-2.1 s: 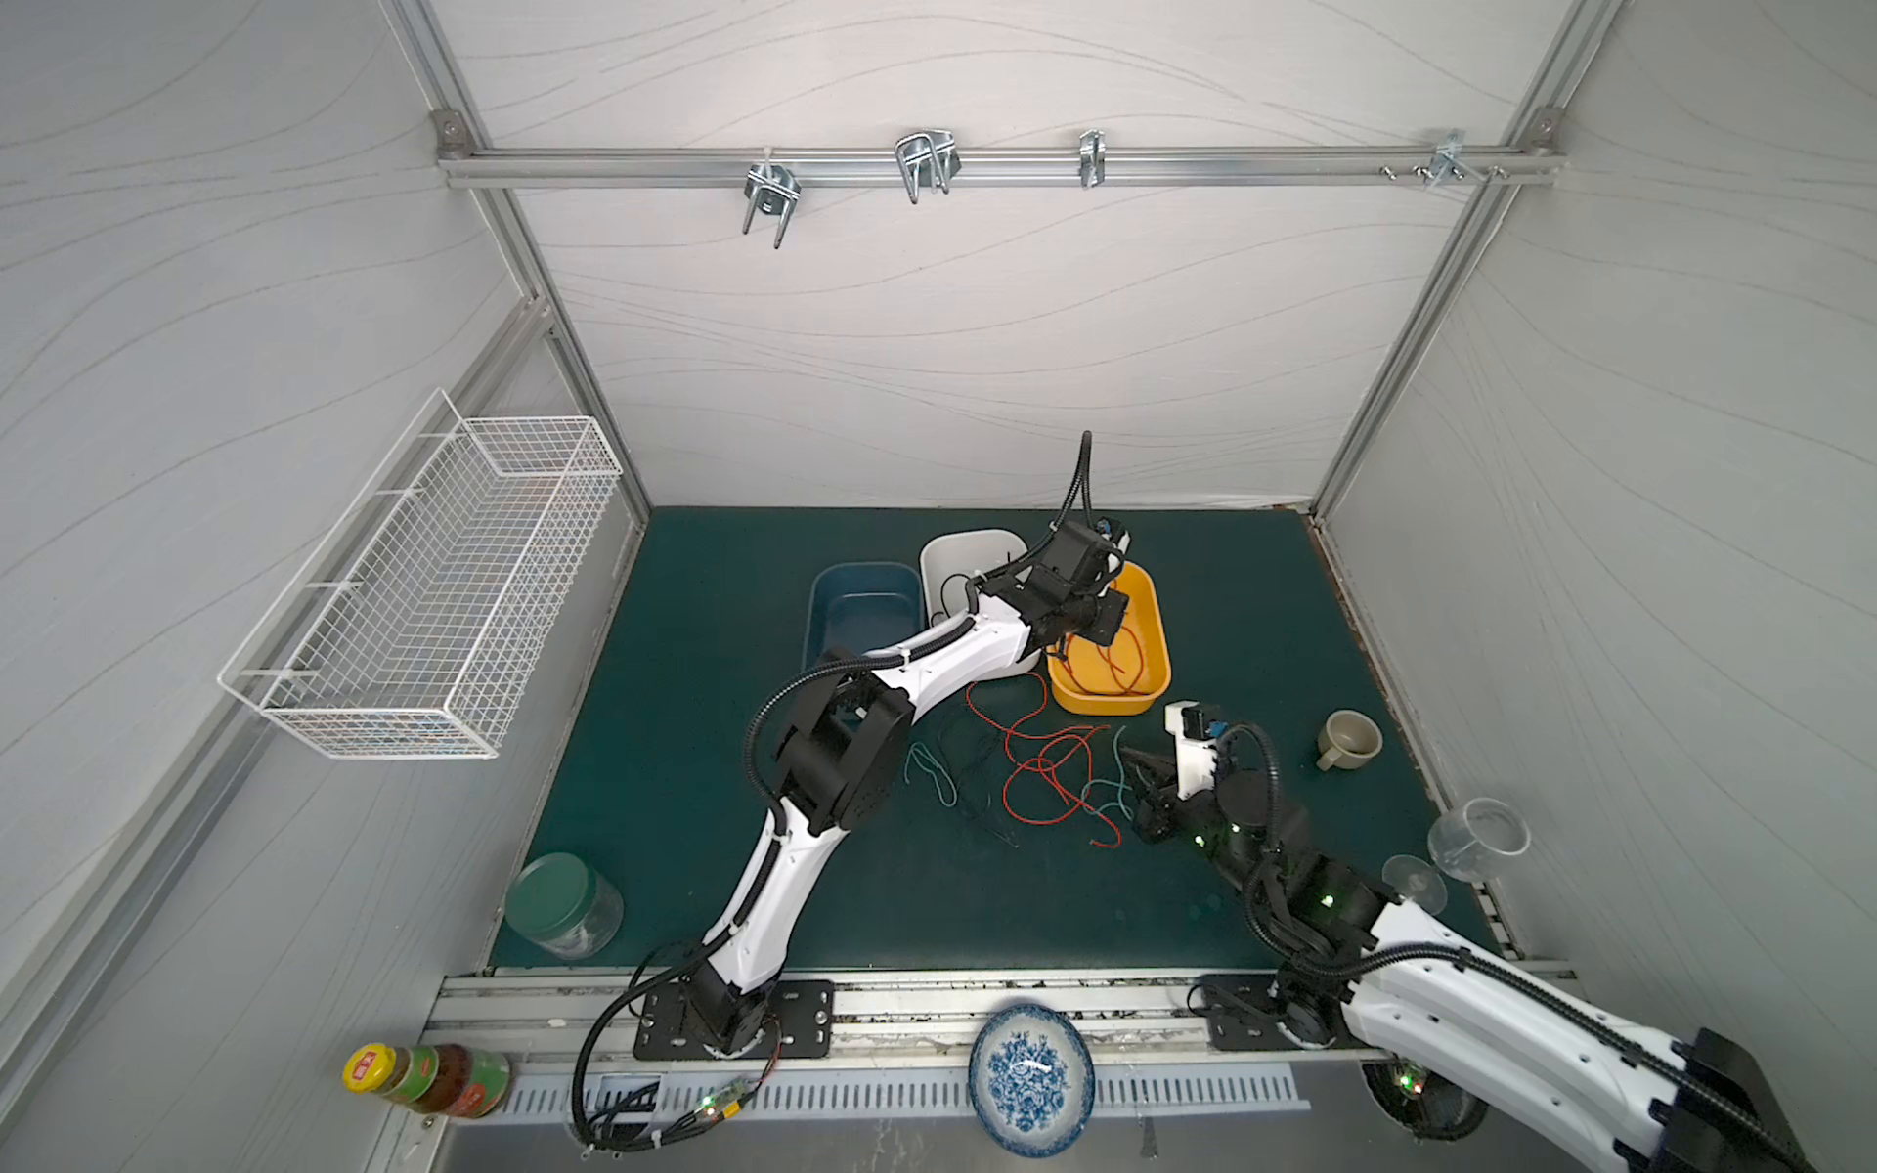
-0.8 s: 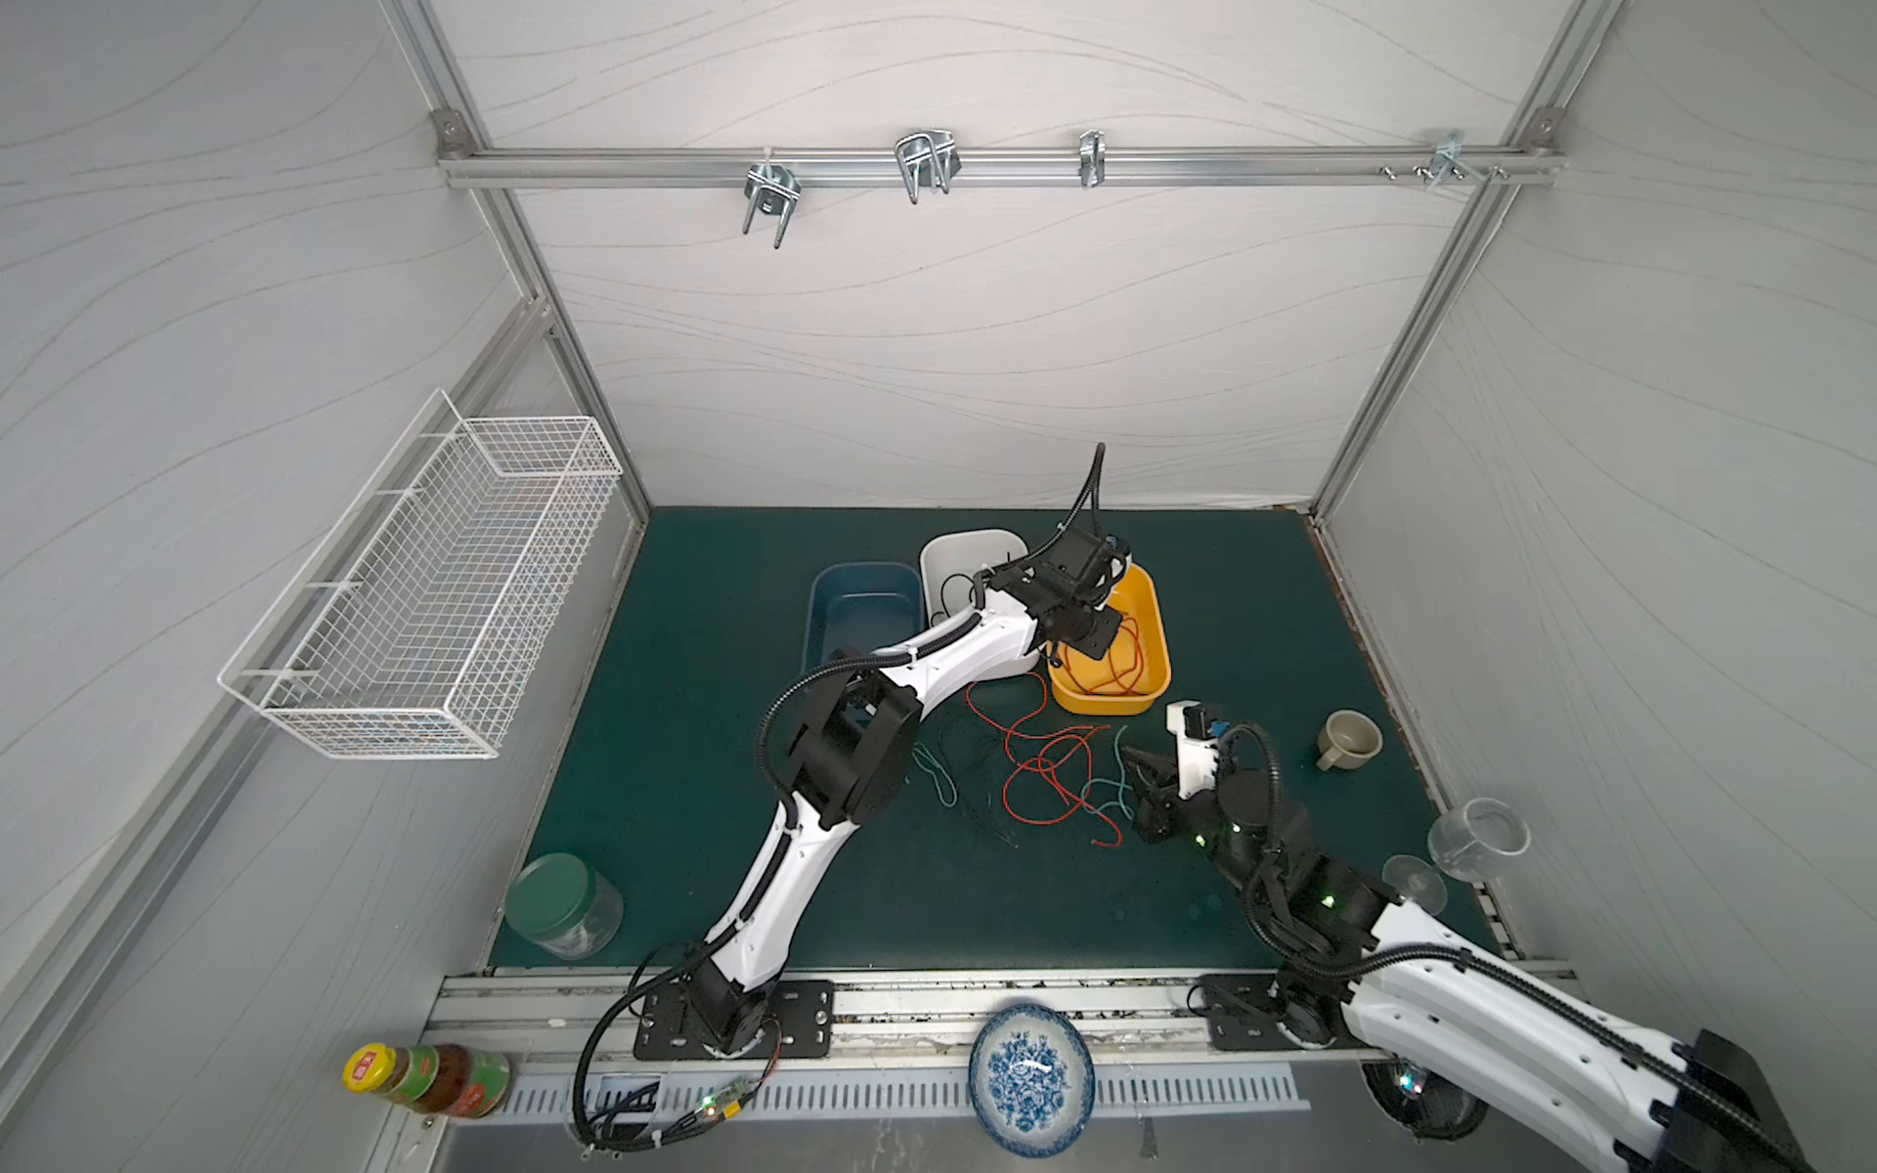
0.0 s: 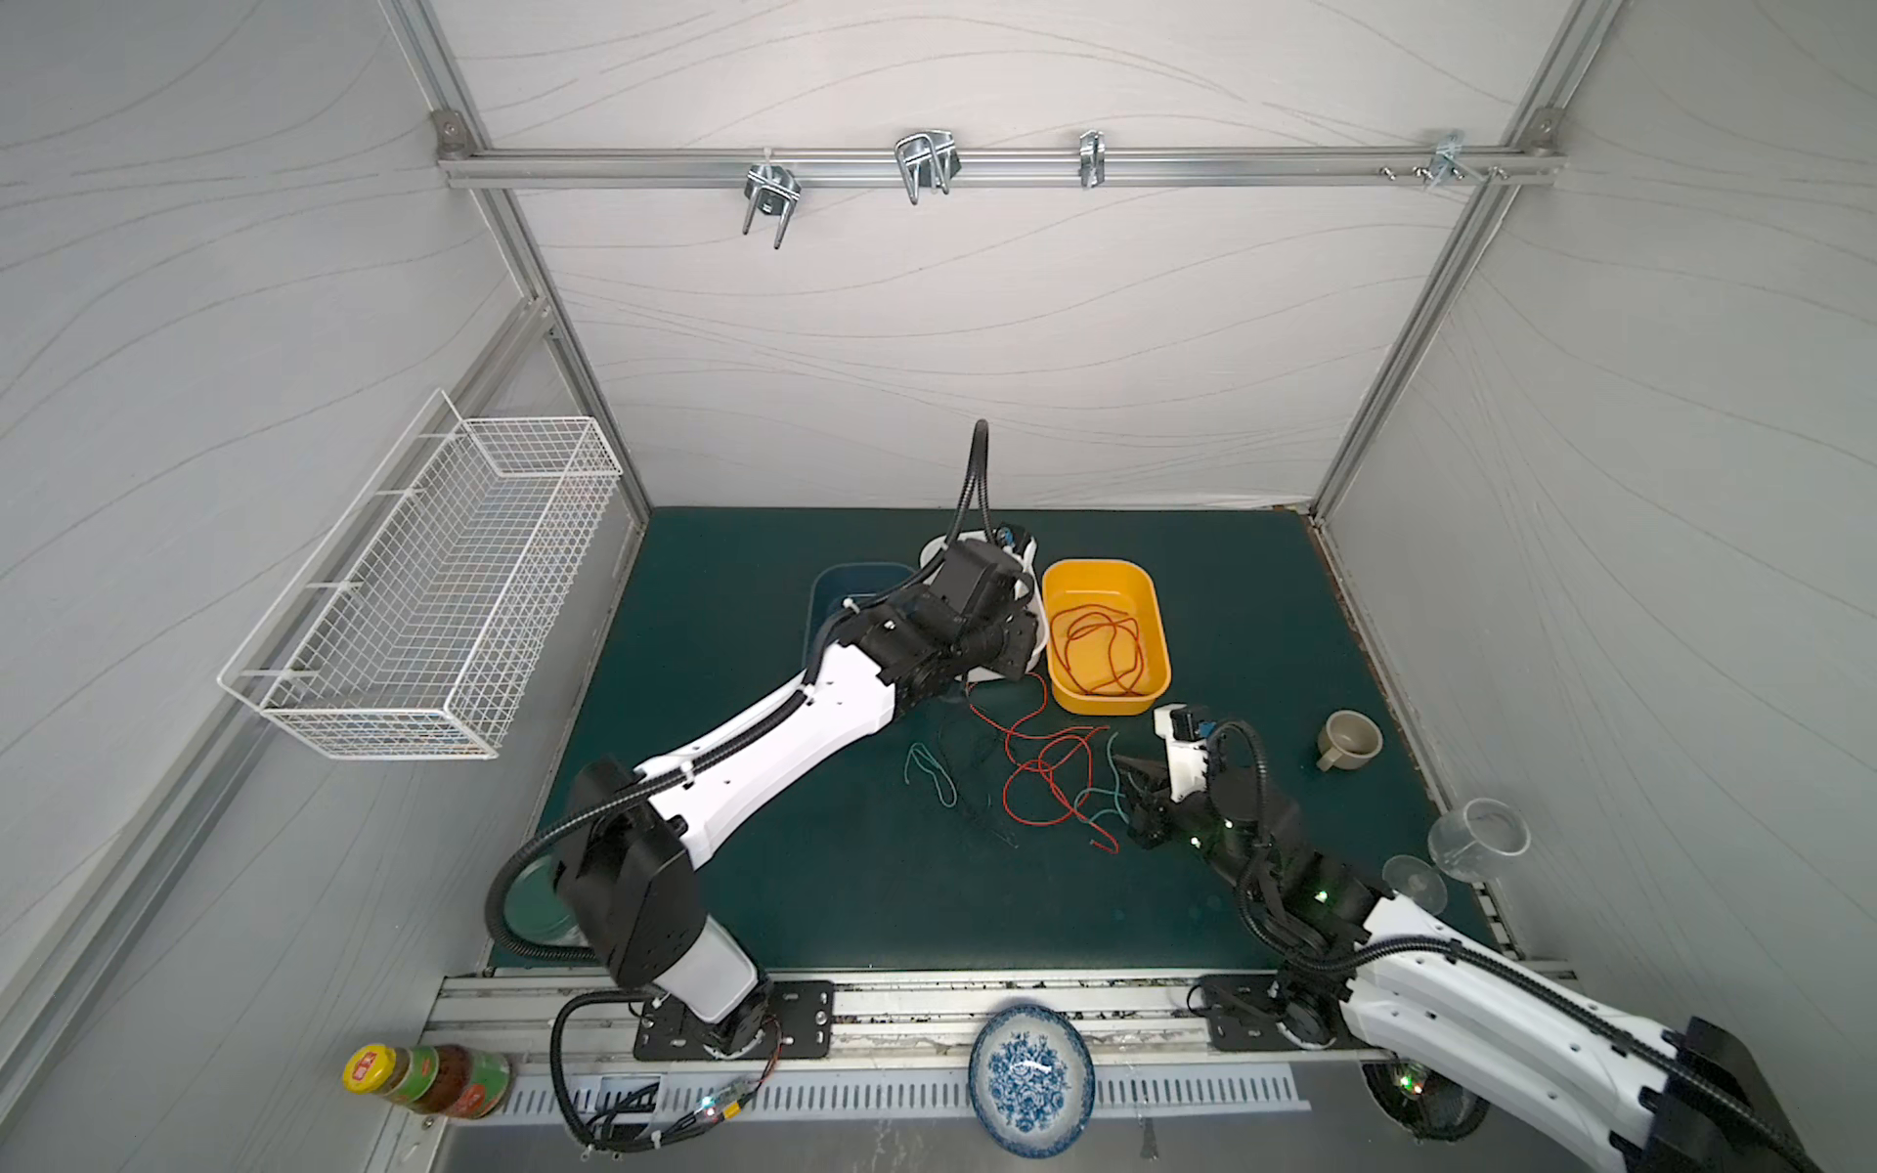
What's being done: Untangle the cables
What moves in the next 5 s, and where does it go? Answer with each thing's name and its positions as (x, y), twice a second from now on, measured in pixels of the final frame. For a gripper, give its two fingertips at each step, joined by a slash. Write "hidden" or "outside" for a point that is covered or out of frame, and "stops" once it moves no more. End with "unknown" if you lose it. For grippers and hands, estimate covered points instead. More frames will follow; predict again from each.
red cable: (1059, 786) (1055, 788) (1053, 789) (1053, 789) (1053, 786) (1005, 772) (949, 768) (880, 777) (853, 774) stops
green cable: (1106, 786) (1102, 786) (1100, 786) (1100, 786) (1100, 786) (1100, 786) (1097, 772) (1048, 724) (943, 666) (881, 632) (878, 635)
left gripper: (1003, 672)/(1029, 674) (1017, 745)/(1035, 736) (1039, 797)/(1053, 782) (1051, 804)/(1061, 794) (1047, 801)/(1053, 795) (982, 787)/(988, 781) (917, 784)/(922, 780) (852, 809)/(858, 806) (821, 826)/(827, 823) stops
right gripper: (1115, 765)/(1115, 757) (1109, 763)/(1109, 755) (1106, 762)/(1106, 754) (1106, 762)/(1106, 754) (1103, 762)/(1103, 754) (1108, 761)/(1108, 752) (1108, 747)/(1109, 738) (1057, 700)/(1060, 691) (952, 650)/(955, 641) (895, 631)/(899, 623) (890, 634)/(894, 626)

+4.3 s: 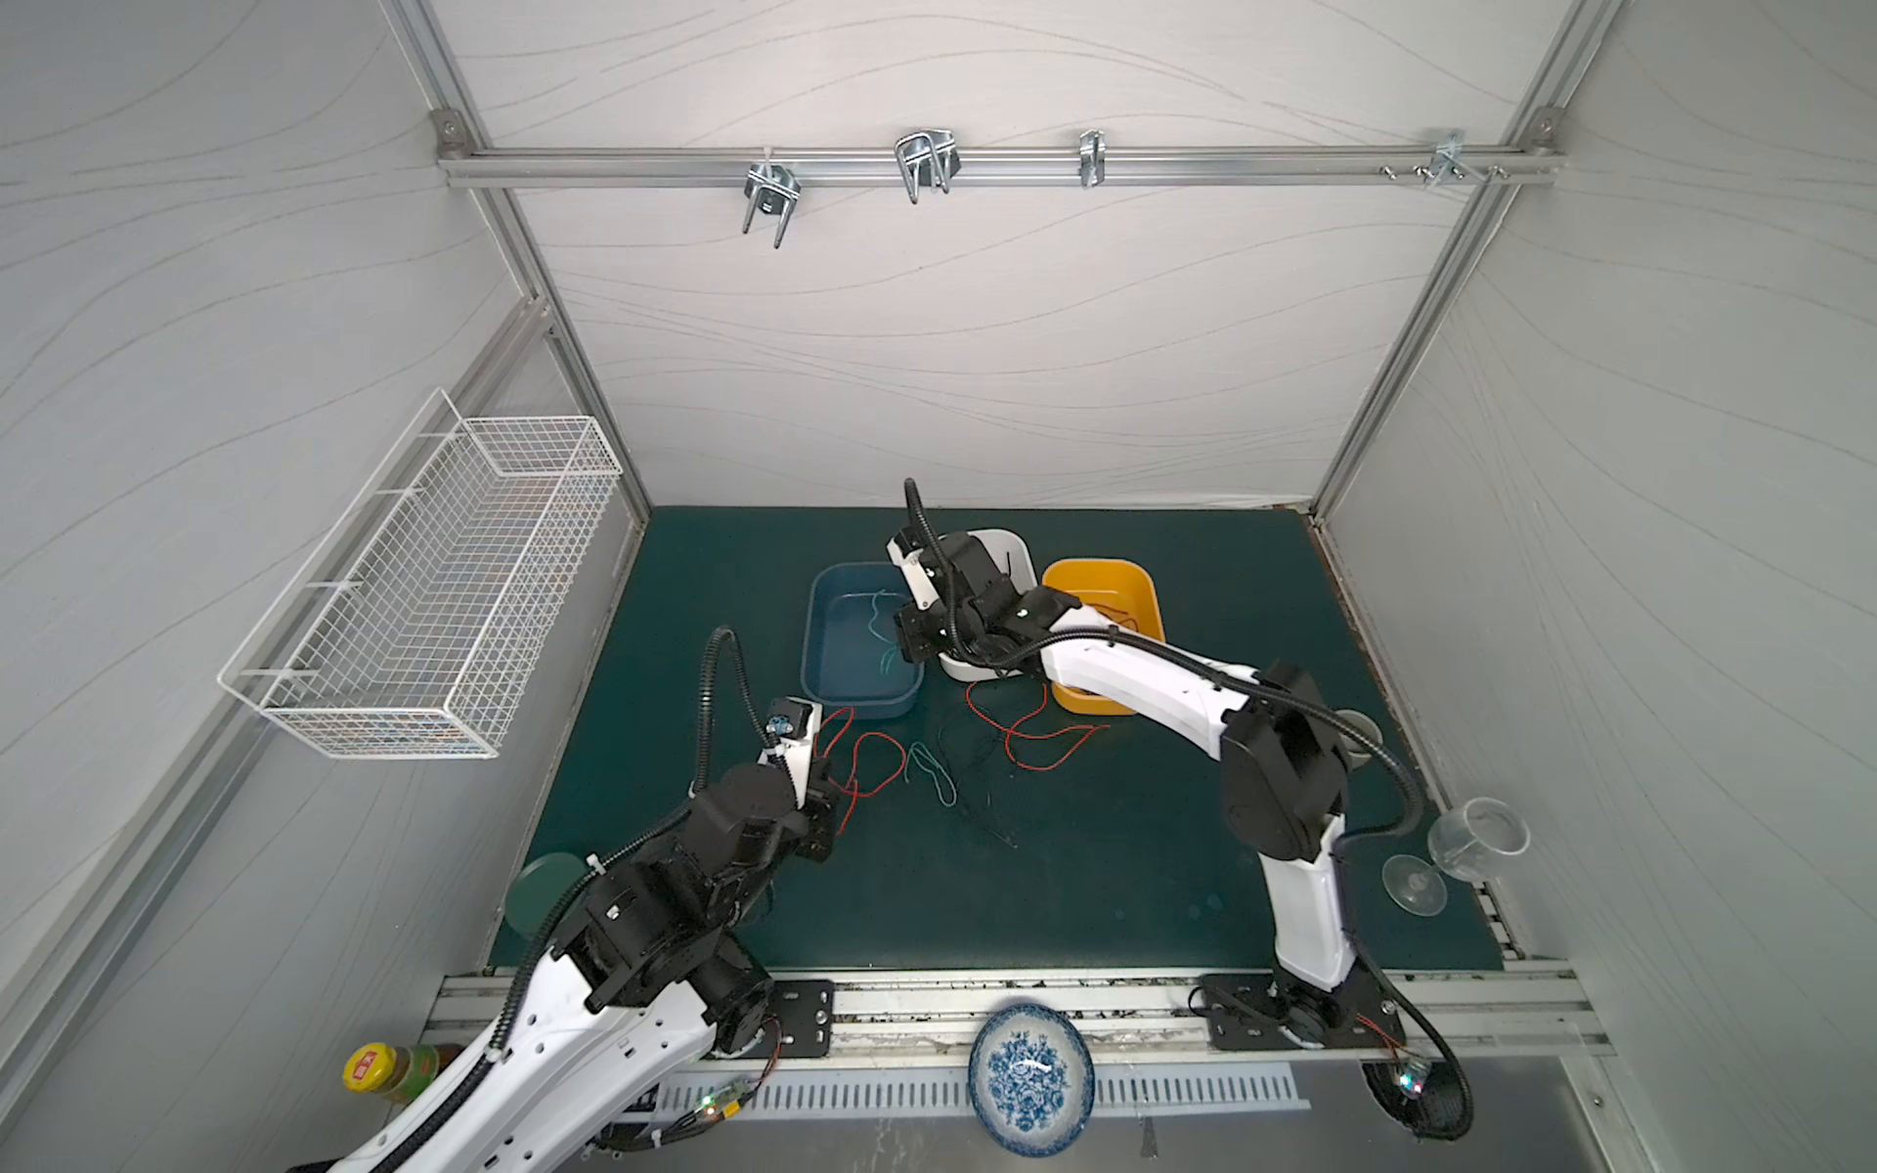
right gripper: (897, 630)/(900, 622) (892, 633)/(896, 625) (886, 635)/(891, 628) (883, 635)/(889, 628) (877, 630)/(884, 618) (869, 623)/(878, 605) (892, 662)/(901, 645) (932, 762)/(941, 745) (942, 801)/(952, 787) stops

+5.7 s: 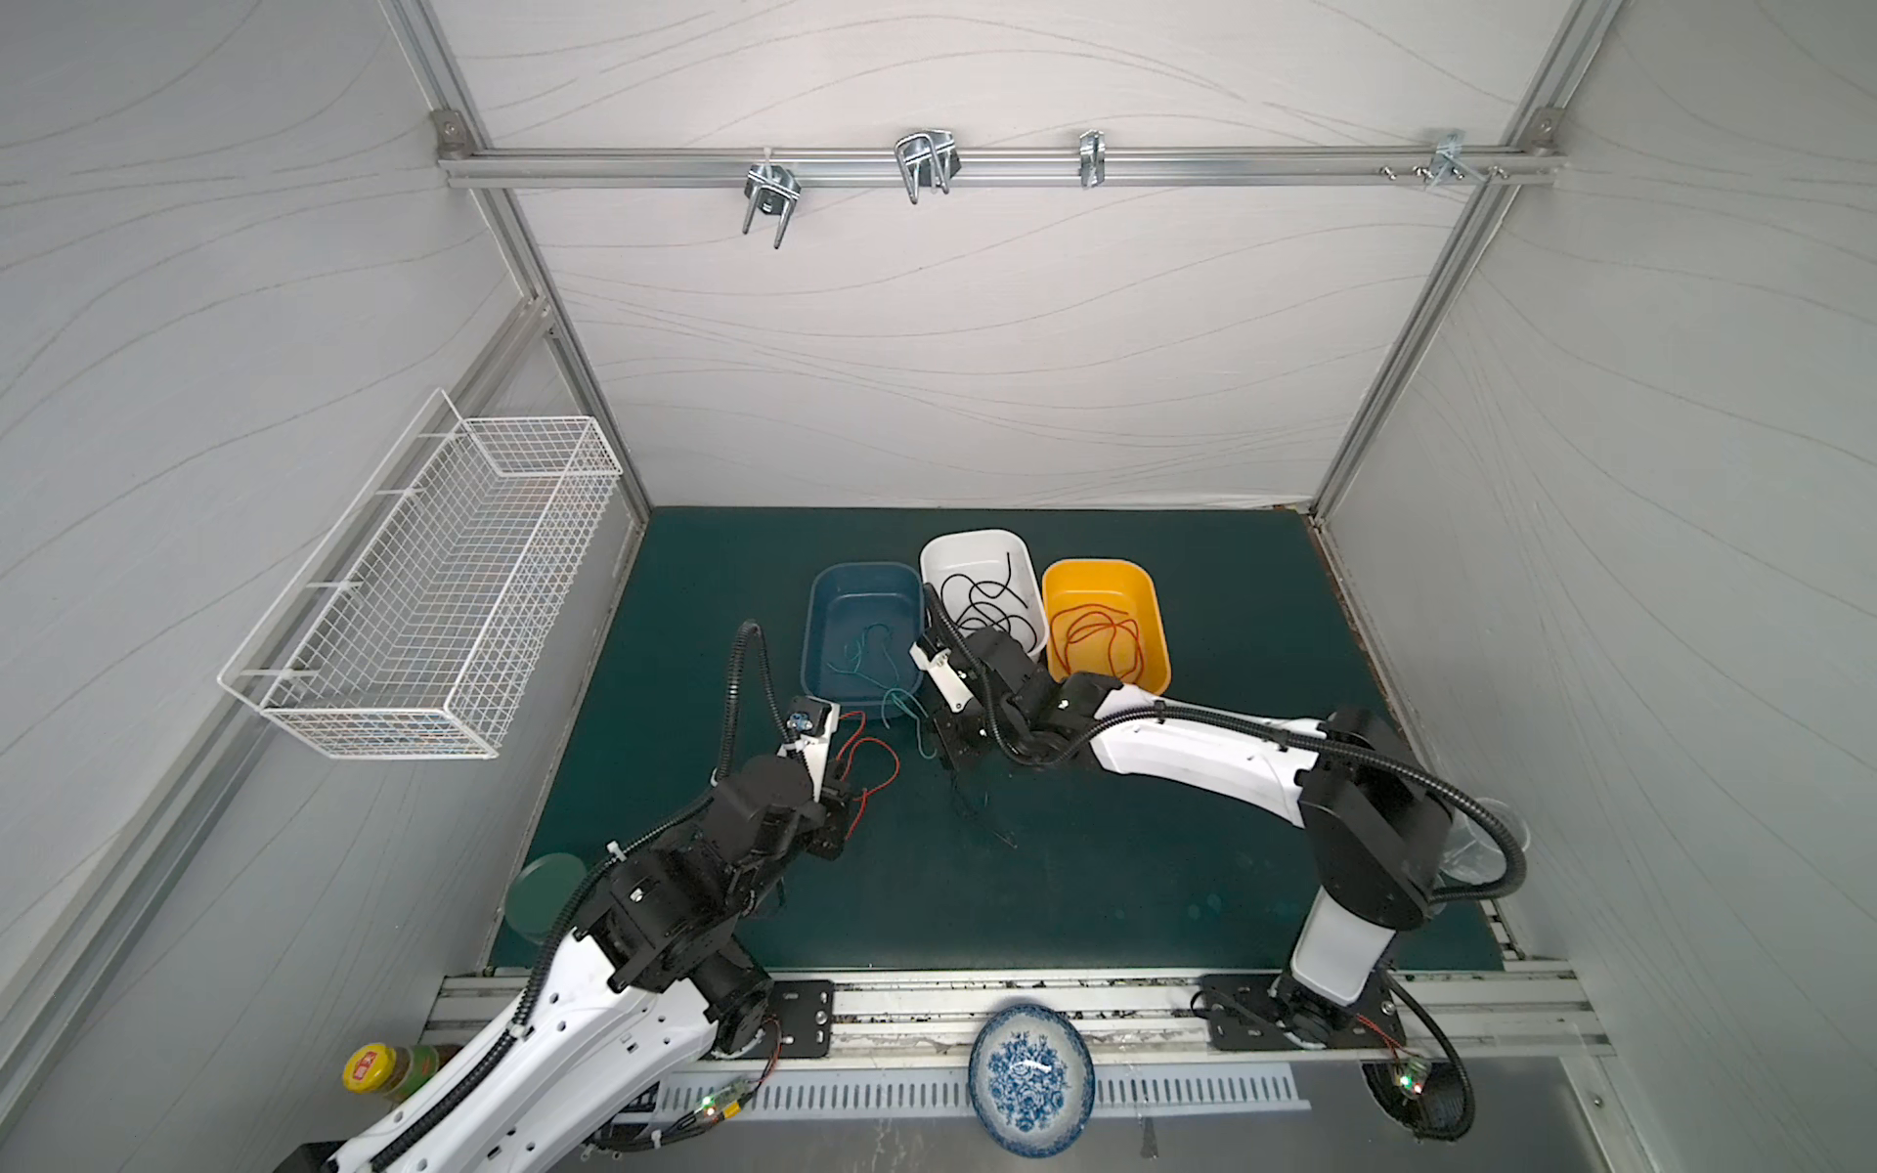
red cable: (865, 765) (865, 765) (865, 765) (865, 765) (865, 765) (880, 780) (935, 805) (965, 814) (974, 806) (977, 801) (982, 790)
green cable: (909, 718) (891, 691) (873, 663) stops
left gripper: (842, 818)/(848, 815) (842, 818)/(848, 815) (842, 818)/(848, 815) (842, 818)/(848, 815) (842, 818)/(848, 815) (861, 818)/(865, 813) (913, 802)/(914, 794) (943, 792)/(943, 783) (956, 789)/(956, 780) stops
right gripper: (935, 745)/(942, 739) (913, 709)/(920, 703) (892, 673)/(898, 668) (889, 676)/(897, 665) (895, 677)/(904, 661) (935, 710)/(941, 692) (962, 748)/(969, 728) (975, 752)/(983, 732) (980, 733)/(988, 716) (982, 713)/(988, 704) (986, 701)/(992, 692)

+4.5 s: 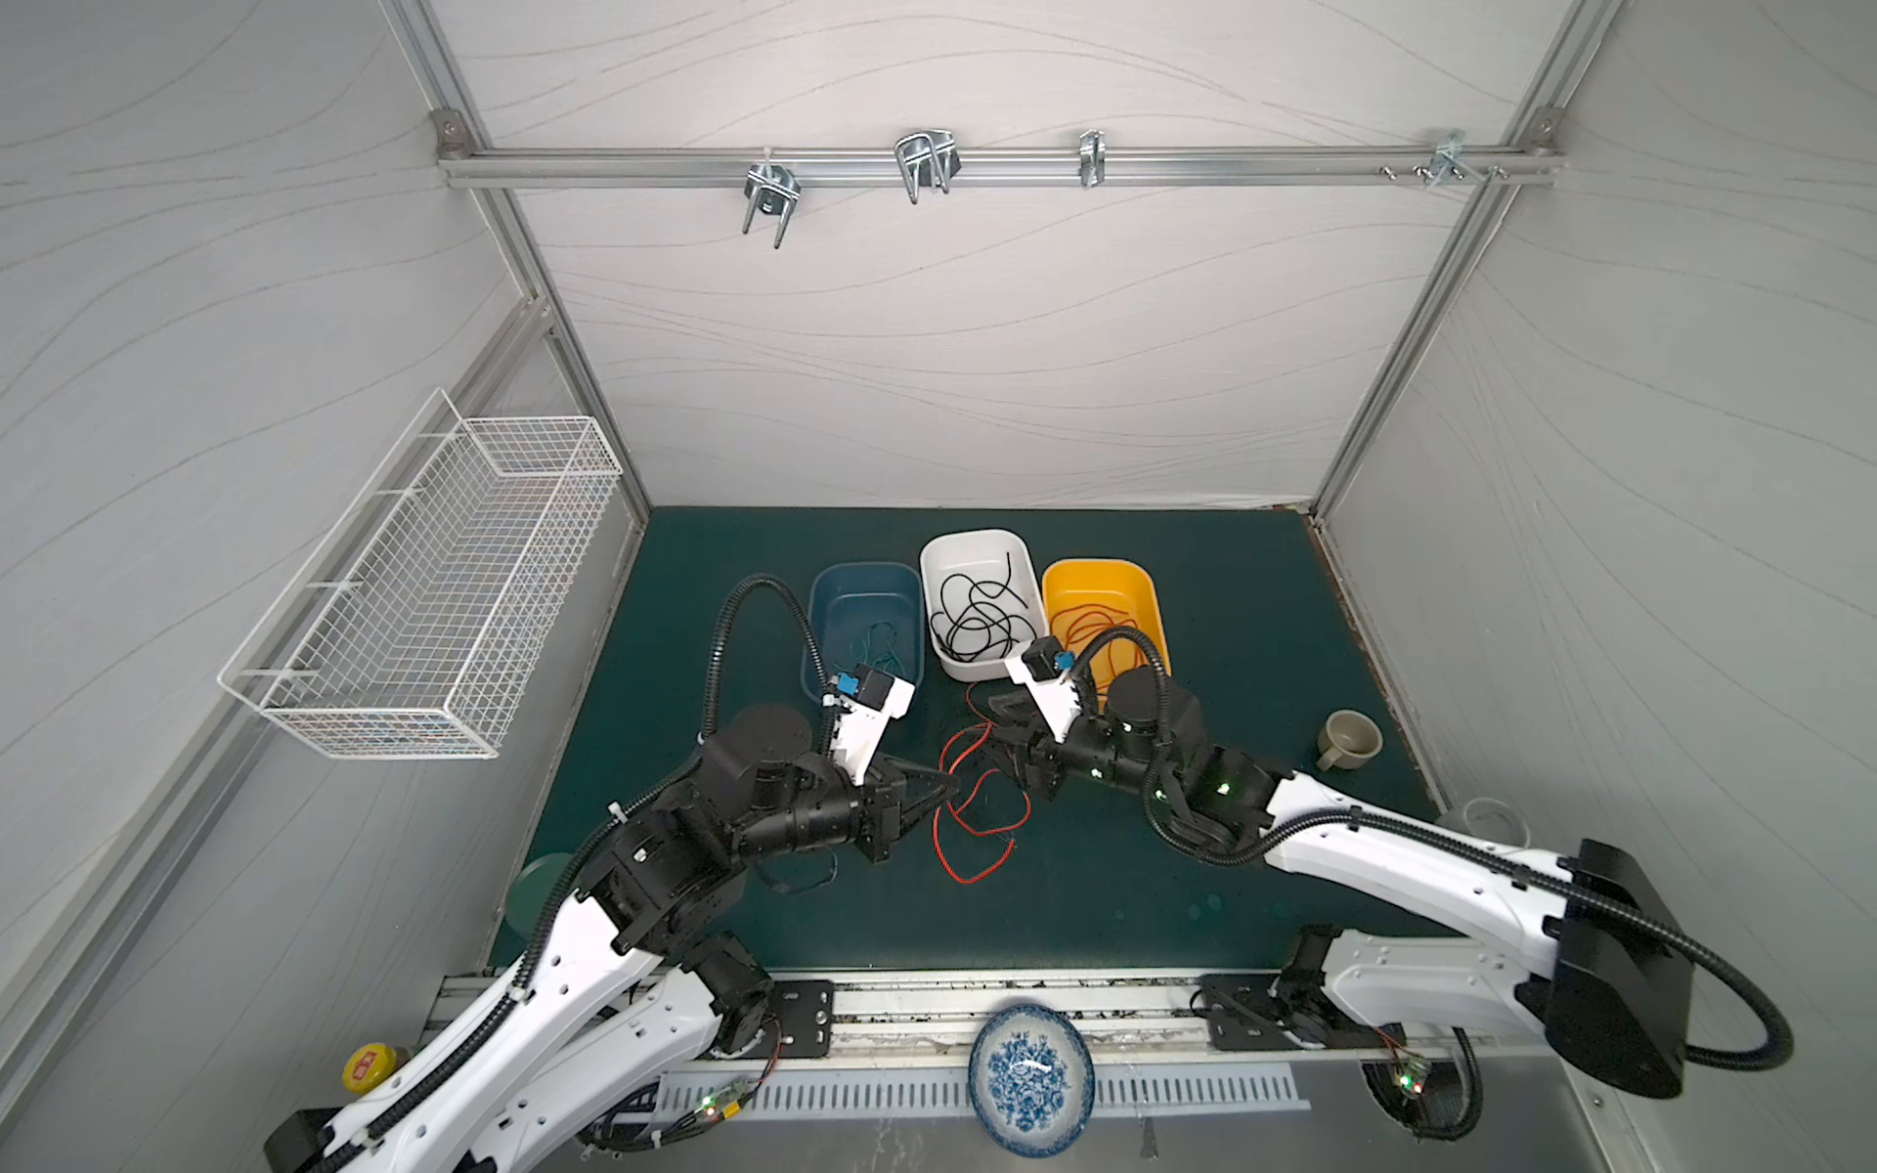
red cable: (977, 801) (982, 790) (988, 783) (995, 782) (999, 774) (1021, 740) (1057, 687) (1093, 635) (1100, 634) stops
left gripper: (959, 786)/(959, 777) (966, 786)/(966, 777) (973, 785)/(973, 776) (978, 784)/(978, 775) (969, 792)/(971, 779) (944, 794)/(949, 776) (908, 793)/(918, 770) (872, 792)/(886, 764) stops
right gripper: (982, 713)/(988, 704) (986, 701)/(992, 692) (990, 690)/(996, 681) (997, 684)/(1003, 675) (1012, 685)/(1018, 677) (1037, 667)/(1042, 659) (1068, 636)/(1074, 629) (1099, 605)/(1105, 598) (1104, 601)/(1110, 595) (1105, 610)/(1110, 604) (1106, 622)/(1115, 612)

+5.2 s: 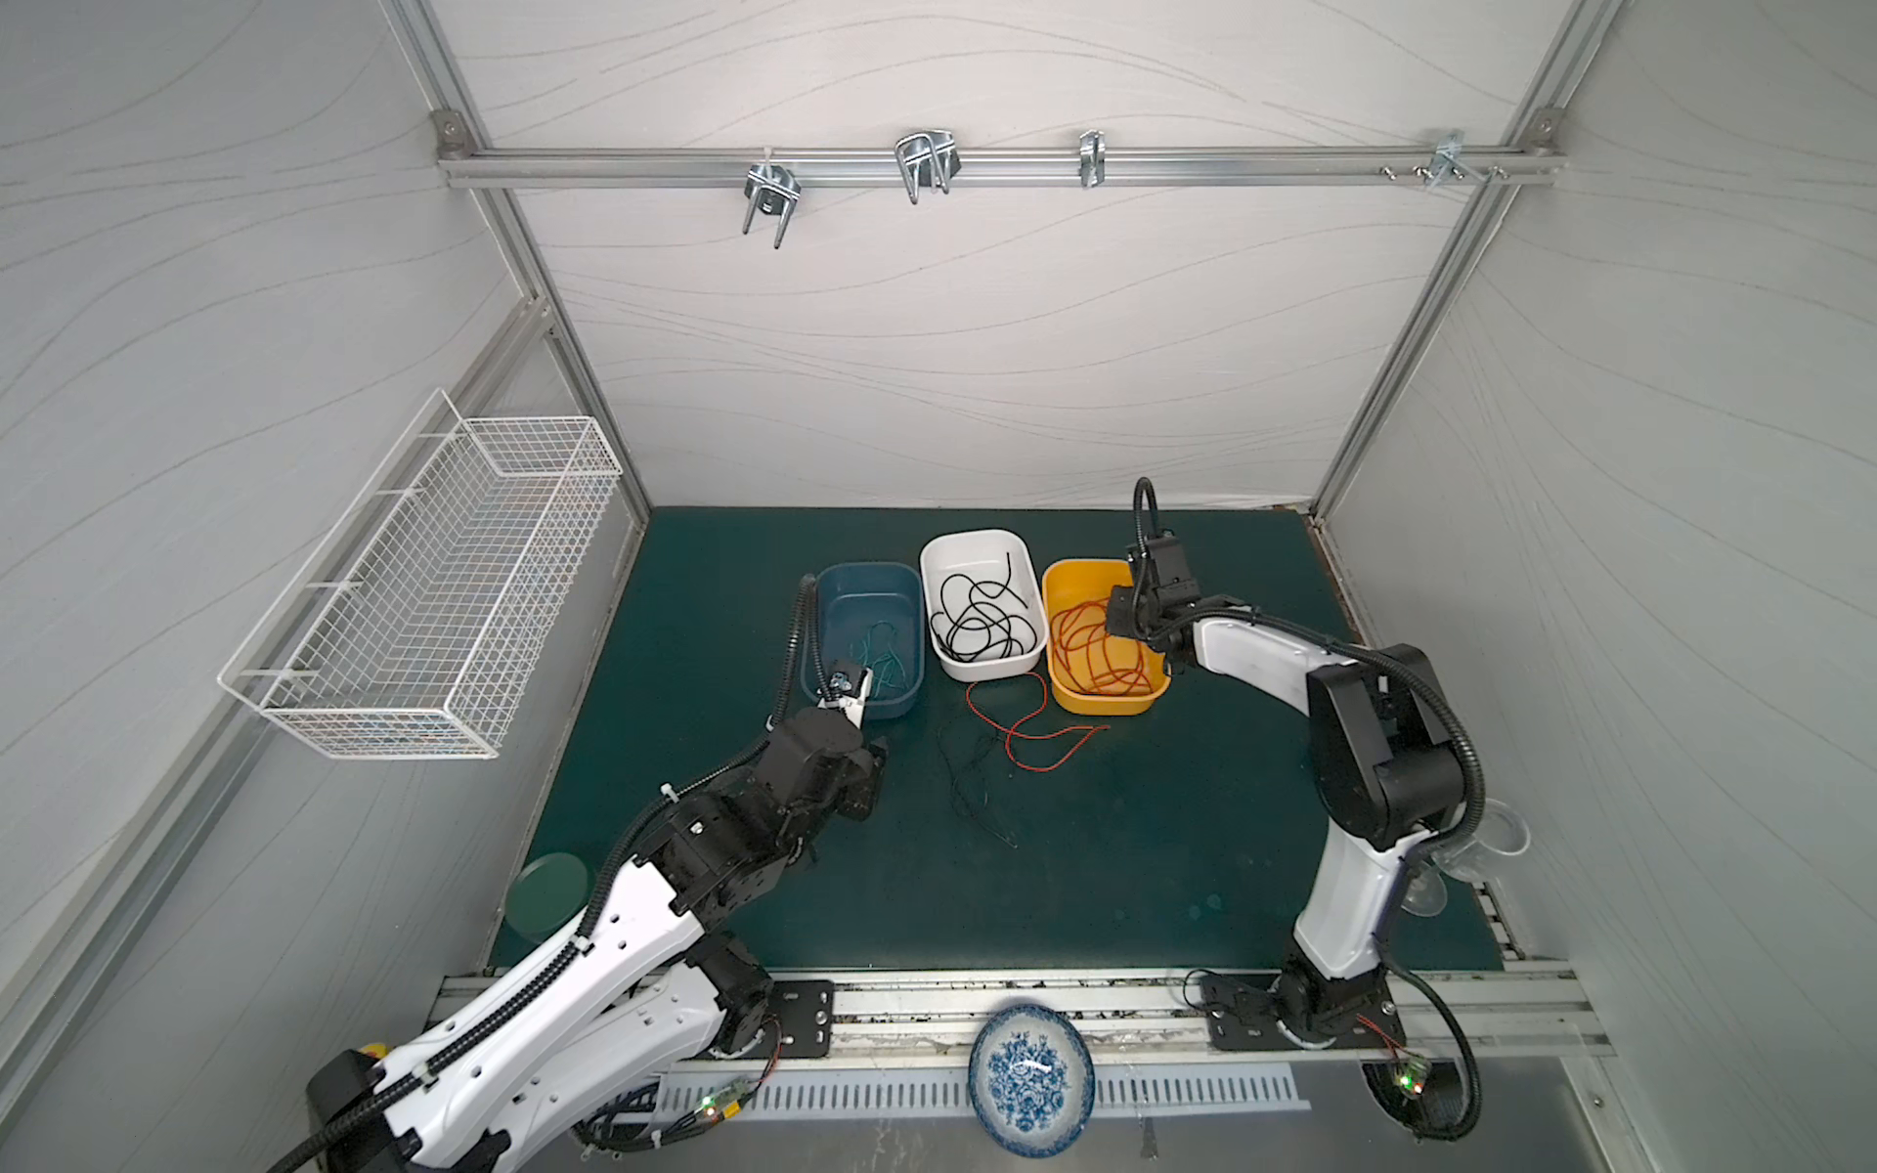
red cable: (1029, 730) (1029, 730) (1029, 730) (1029, 730) (1026, 728) (1024, 727) (1022, 728) (1012, 730) (1015, 732) (1006, 723) (1018, 692)
right gripper: (1106, 628)/(1117, 616) (1117, 619)/(1129, 604) (1080, 671)/(1091, 652) (1070, 762)/(1078, 739) (1065, 757)/(1074, 741) (1062, 753)/(1070, 743) (1061, 750)/(1066, 744) (1056, 745)/(1062, 739) (1046, 718)/(1052, 712) (1030, 674)/(1033, 666) (1028, 623)/(1031, 614)

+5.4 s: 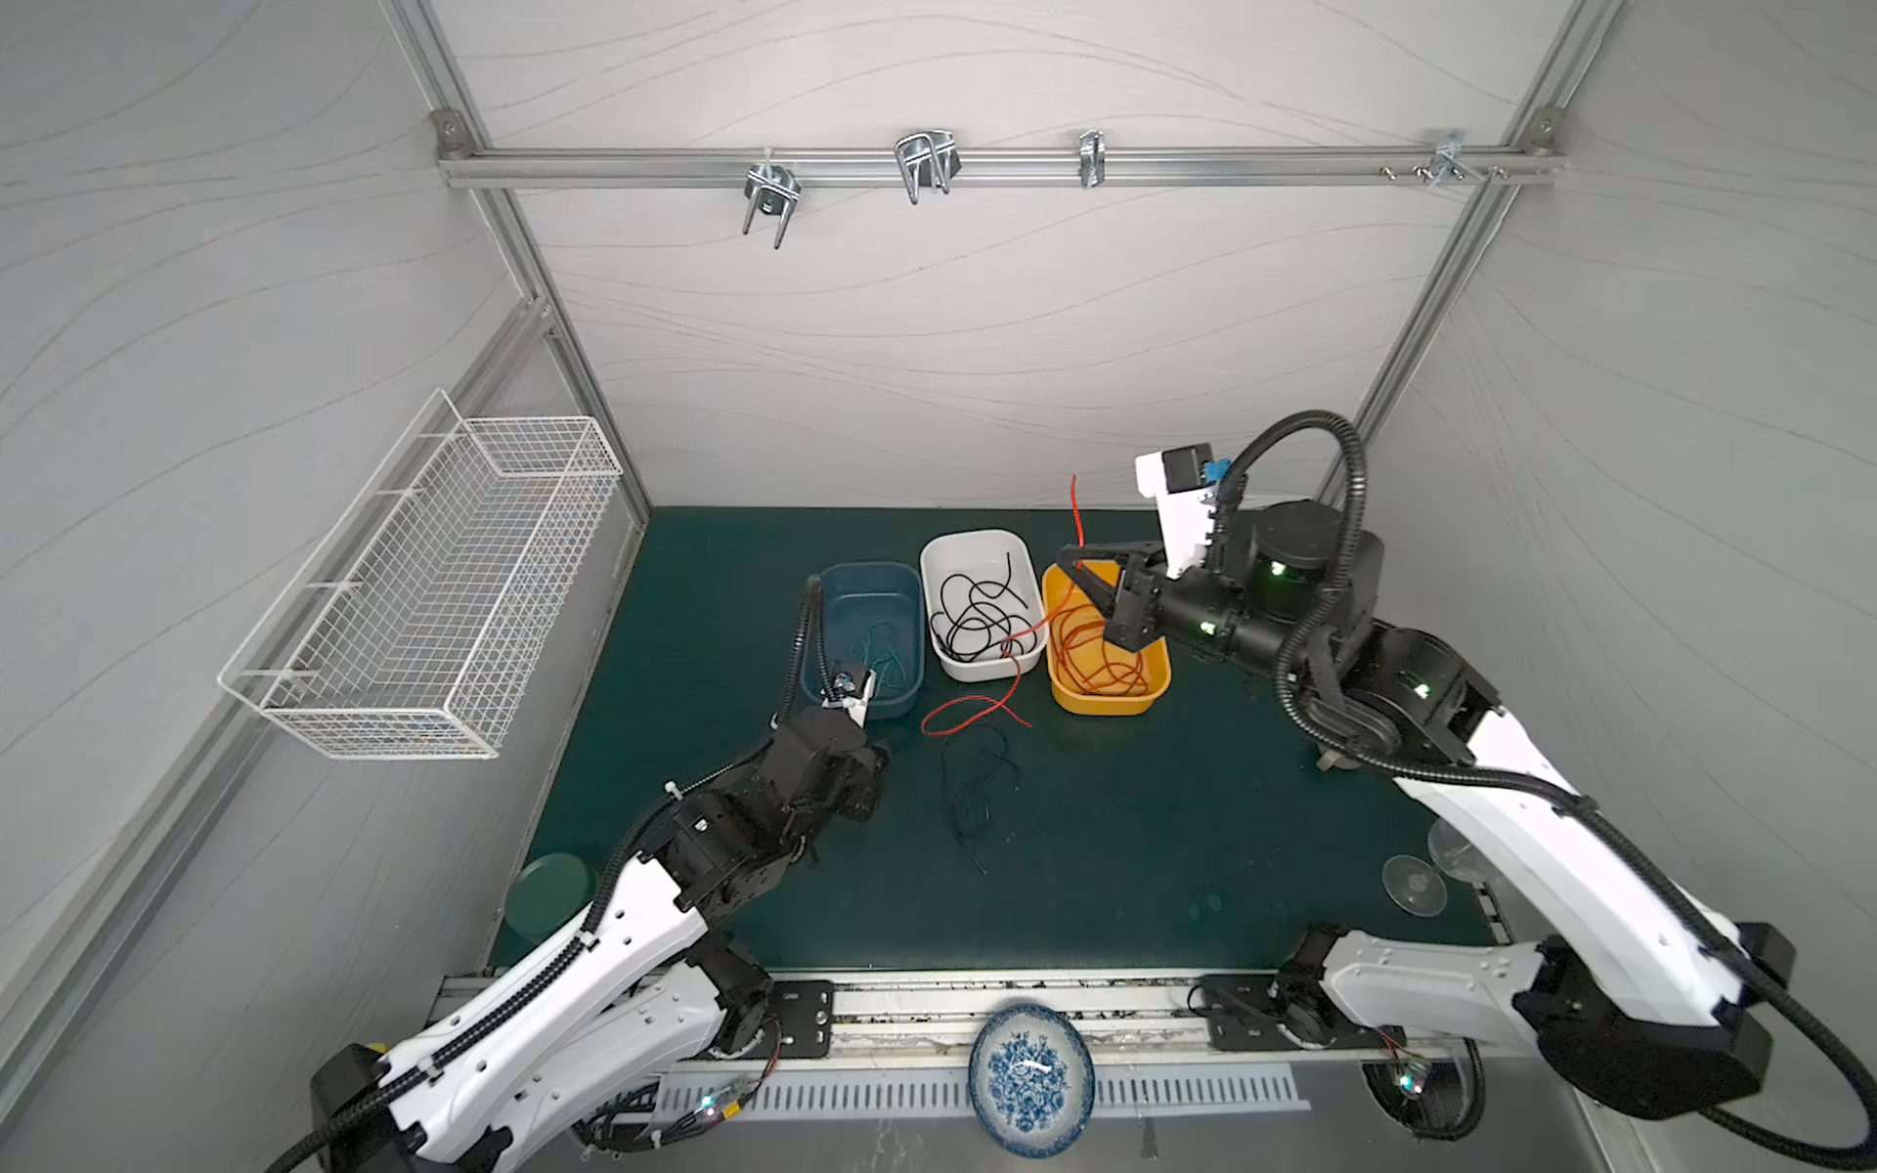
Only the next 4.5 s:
red cable: (1018, 645) (1123, 551) (1135, 561) (1143, 577) (1125, 604) (1112, 628) (1105, 646) stops
right gripper: (1056, 557)/(1059, 548) (1155, 469)/(1158, 457) (1175, 472)/(1178, 462) (1177, 500)/(1180, 491) (1155, 543)/(1160, 534) (1128, 581)/(1134, 574) (1107, 612)/(1113, 606) stops

